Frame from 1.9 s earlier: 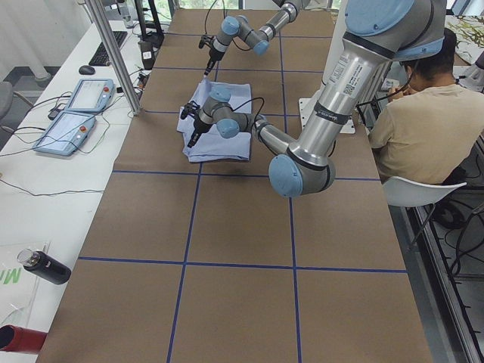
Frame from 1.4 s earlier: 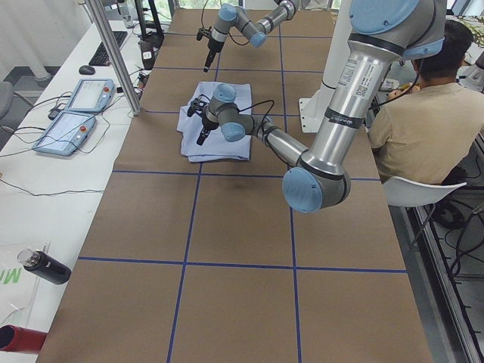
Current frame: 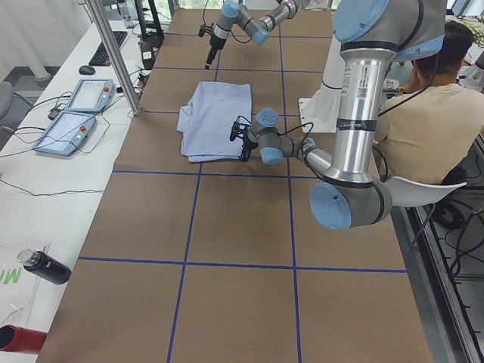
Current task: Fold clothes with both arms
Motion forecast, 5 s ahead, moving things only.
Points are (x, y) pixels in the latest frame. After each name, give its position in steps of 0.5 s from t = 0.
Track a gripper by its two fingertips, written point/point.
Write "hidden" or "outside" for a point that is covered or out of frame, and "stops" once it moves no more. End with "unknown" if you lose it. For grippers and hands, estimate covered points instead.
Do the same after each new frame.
light blue shirt: (217, 122) (217, 122) (215, 124) (213, 126) (204, 134) (198, 139) stops
robot's left gripper: (240, 160)/(244, 148) (245, 159)/(247, 150) (247, 156)/(247, 154) (237, 162)/(237, 162) (181, 177)/(181, 177) (148, 168)/(148, 168) (146, 160)/(153, 151) (152, 157)/(163, 143) (154, 158)/(164, 144) stops
robot's right gripper: (207, 70)/(210, 63) (207, 70)/(210, 62) (208, 70)/(211, 63) (209, 72)/(212, 64) (210, 73)/(213, 66) (213, 76)/(216, 69) (221, 87)/(227, 81) (236, 101)/(243, 96) (238, 105)/(244, 102) (236, 107)/(241, 104) (235, 109)/(240, 106)

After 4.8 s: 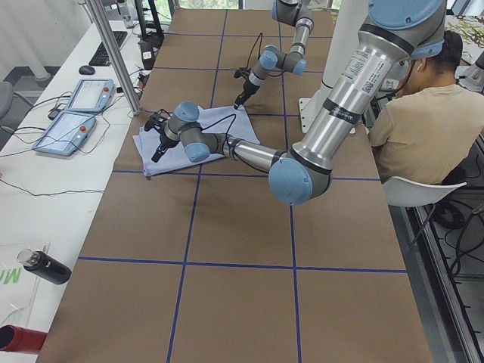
light blue shirt: (195, 141) (195, 141) (195, 140) (197, 138) (197, 138) (198, 137) (198, 137) (199, 137) (199, 137) (206, 133) (215, 127)
robot's left gripper: (155, 161)/(165, 147) (155, 161)/(165, 147) (158, 158)/(168, 144) (205, 147)/(209, 128) (247, 141)/(244, 123) (254, 146)/(249, 134) (253, 147)/(249, 138) (257, 147)/(253, 137) (259, 148)/(256, 138) (258, 145)/(257, 141) (259, 133)/(259, 133)
robot's right gripper: (235, 109)/(241, 106) (236, 109)/(239, 107) (237, 107)/(238, 107) (239, 103)/(240, 103) (239, 102)/(239, 102) (239, 102)/(239, 102) (239, 102)/(239, 101) (239, 102)/(239, 101) (239, 101)/(240, 101) (239, 101)/(240, 101) (244, 96)/(244, 96)

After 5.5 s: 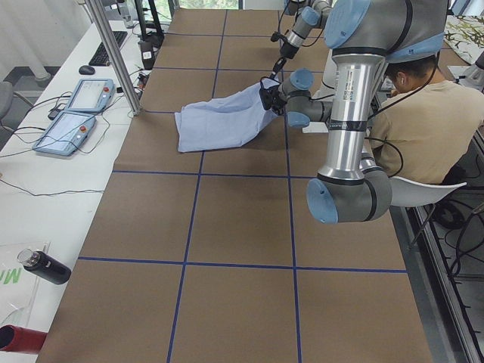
light blue shirt: (225, 121) (229, 120) (234, 119) (236, 118) (227, 119) (221, 119) stops
robot's left gripper: (269, 107)/(269, 107) (285, 90)/(285, 90) (275, 96)/(275, 95) (240, 101)/(239, 101) (213, 115)/(213, 114) (197, 122)/(197, 122) (185, 131)/(186, 124) (185, 137)/(193, 124) (184, 164)/(198, 151) (195, 221)/(208, 201) (219, 253)/(225, 228)
robot's right gripper: (271, 79)/(271, 79) (287, 63)/(287, 63) (269, 65)/(269, 64) (240, 72)/(241, 72) (220, 86)/(220, 86) (213, 91)/(214, 90) (204, 87)/(208, 83) (201, 59)/(205, 51) (217, 20)/(215, 12) (238, 6)/(236, 0) (245, 8)/(243, 2)

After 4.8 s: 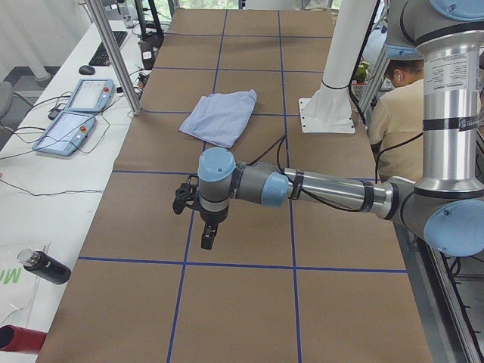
robot's left gripper: (209, 246)/(217, 222) (230, 254)/(233, 228) (229, 251)/(232, 225) (226, 251)/(231, 226) (224, 250)/(230, 224) (224, 250)/(230, 224) (224, 250)/(230, 224) (225, 252)/(230, 226) (226, 255)/(231, 229) stops
robot's right gripper: (244, 8)/(242, 1) (247, 8)/(245, 2) (250, 8)/(249, 1) stops

